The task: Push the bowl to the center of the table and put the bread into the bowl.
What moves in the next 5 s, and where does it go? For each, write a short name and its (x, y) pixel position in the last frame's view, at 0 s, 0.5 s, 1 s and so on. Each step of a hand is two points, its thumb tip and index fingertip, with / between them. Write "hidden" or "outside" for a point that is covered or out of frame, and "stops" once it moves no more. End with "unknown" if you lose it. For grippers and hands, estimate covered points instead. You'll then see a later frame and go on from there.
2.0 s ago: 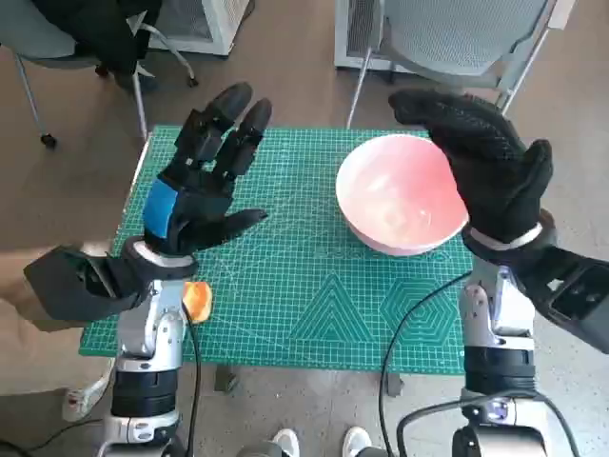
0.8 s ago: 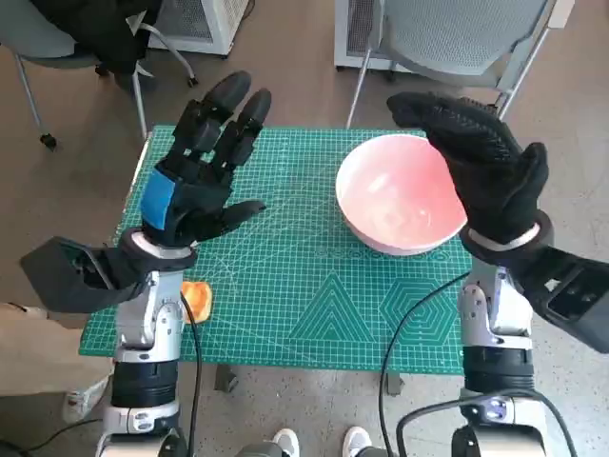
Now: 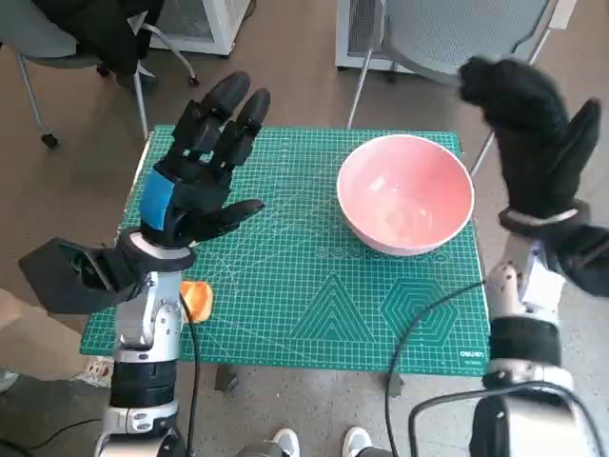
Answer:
pink bowl: (404, 195) (404, 195) (404, 195) (404, 195) (404, 195) (393, 195) (382, 195) (363, 196) (344, 197) (333, 198) (328, 198)
hand on the right: (593, 100)/(469, 65) (599, 77)/(506, 64) (573, 101)/(510, 97) (554, 134)/(502, 137) (553, 145)/(502, 148) (530, 149)/(483, 153) (506, 154)/(463, 159) (482, 154)/(441, 160) (458, 154)/(419, 162) (447, 155)/(409, 163) (442, 155)/(404, 163)

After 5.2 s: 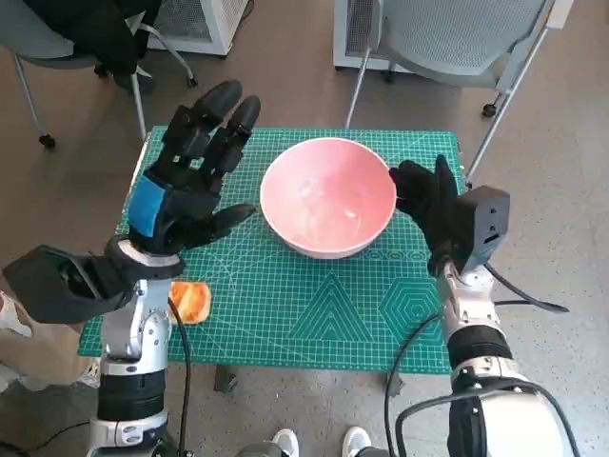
hand on the left: (255, 208)/(255, 97) (254, 209)/(255, 98) (252, 210)/(253, 99) (251, 211)/(252, 99) (247, 215)/(250, 100) (244, 219)/(248, 100) (207, 260)/(205, 126) (166, 317)/(160, 170) (167, 339)/(171, 203) (170, 341)/(193, 222) (167, 336)/(198, 226)
hand on the right: (441, 155)/(402, 163) (453, 144)/(410, 148) (483, 126)/(414, 113) (495, 132)/(392, 100) (494, 150)/(382, 113) (493, 169)/(371, 126) (492, 178)/(365, 132) (490, 177)/(364, 133) (484, 175)/(359, 134) (485, 174)/(359, 134) (491, 174)/(363, 134)

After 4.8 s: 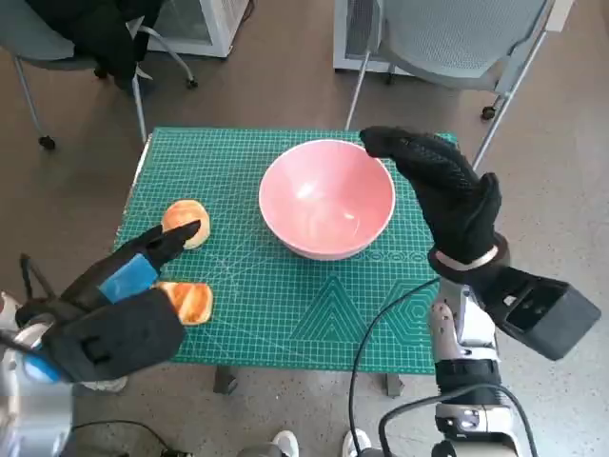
long ridged bread: (172, 301) (172, 301) (172, 301) (172, 301) (174, 294) (176, 282) (178, 273) (180, 288) (187, 283) (198, 239) (229, 179)
hand on the left: (166, 338)/(200, 224) (168, 333)/(196, 230) (174, 328)/(193, 242) (175, 332)/(192, 255) (177, 326)/(191, 257) (180, 313)/(190, 252) (183, 303)/(189, 249) (187, 317)/(199, 266) (188, 311)/(205, 260) (195, 273)/(223, 207) (224, 212)/(259, 144)
hand on the right: (490, 174)/(362, 133) (493, 174)/(364, 135) (494, 173)/(365, 134) (493, 172)/(364, 135) (496, 172)/(366, 134) (502, 170)/(370, 133) (506, 170)/(372, 132) (503, 169)/(370, 132) stops

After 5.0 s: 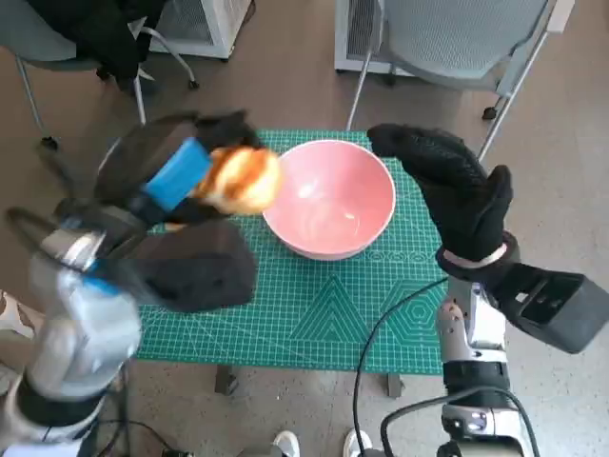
long ridged bread: (229, 179) (287, 150) (321, 146) (334, 177) (332, 191) (332, 183) (353, 203) (358, 200) (354, 200) stops
hand on the left: (224, 212)/(259, 144) (278, 182)/(314, 118) (313, 176)/(348, 118) (324, 191)/(361, 130) (314, 203)/(357, 121) (278, 208)/(317, 110) (214, 227)/(236, 122) (170, 252)/(184, 144) (170, 250)/(186, 148) (171, 248)/(189, 152) (173, 242)/(189, 158)
hand on the right: (501, 167)/(369, 131) (512, 169)/(379, 133) (520, 172)/(386, 134) (525, 173)/(391, 134) (524, 174)/(391, 133) (521, 176)/(388, 134) (521, 177)/(388, 136) (521, 178)/(389, 138) (518, 176)/(386, 137) (515, 174)/(383, 136) (520, 172)/(387, 135)

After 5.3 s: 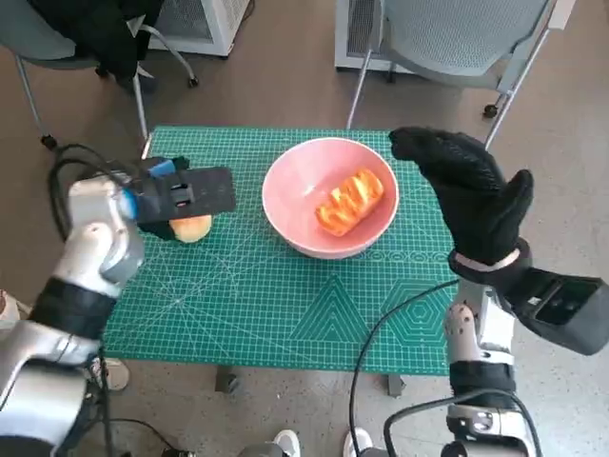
round bread bun: (187, 217) (187, 217) (187, 217) (187, 217) (187, 217) (190, 227) (191, 234) stops
hand on the left: (174, 237)/(188, 162) (187, 235)/(198, 167) (192, 240)/(204, 174) (197, 246)/(209, 182) (197, 251)/(208, 187) (190, 250)/(204, 190) (184, 250)/(200, 190) (180, 249)/(196, 186) (179, 233)/(197, 175) (182, 204)/(205, 151) (190, 185)/(209, 131)
hand on the right: (525, 170)/(391, 134) (525, 171)/(392, 135) (527, 174)/(393, 137) (529, 176)/(394, 139) (538, 177)/(402, 140) (539, 178)/(404, 141) (537, 177)/(403, 141) (531, 175)/(399, 140) (528, 171)/(395, 137) (528, 167)/(392, 133) (525, 167)/(390, 134)

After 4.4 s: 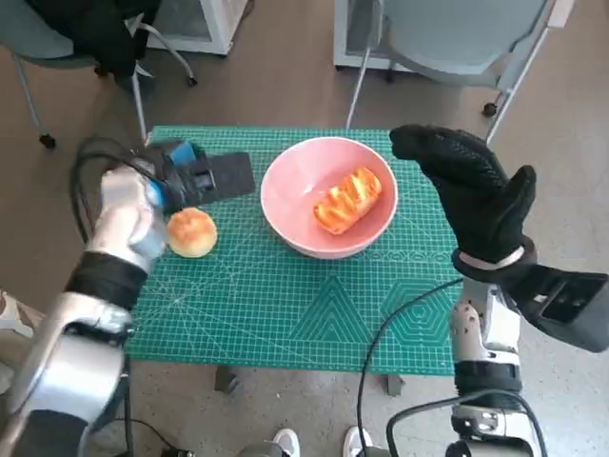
hand on the left: (181, 208)/(204, 155) (188, 189)/(208, 135) (188, 193)/(211, 137) (192, 217)/(210, 145) (202, 238)/(210, 160) (209, 253)/(213, 183) (208, 259)/(212, 191) (206, 265)/(211, 198) (201, 262)/(210, 199) (194, 255)/(209, 198) (191, 255)/(208, 204)
hand on the right: (528, 167)/(392, 132) (525, 167)/(390, 134) (526, 168)/(390, 134) (525, 167)/(391, 133) (525, 167)/(391, 133) (527, 169)/(393, 133) (529, 169)/(396, 135) (531, 170)/(399, 136) (535, 172)/(402, 137) stops

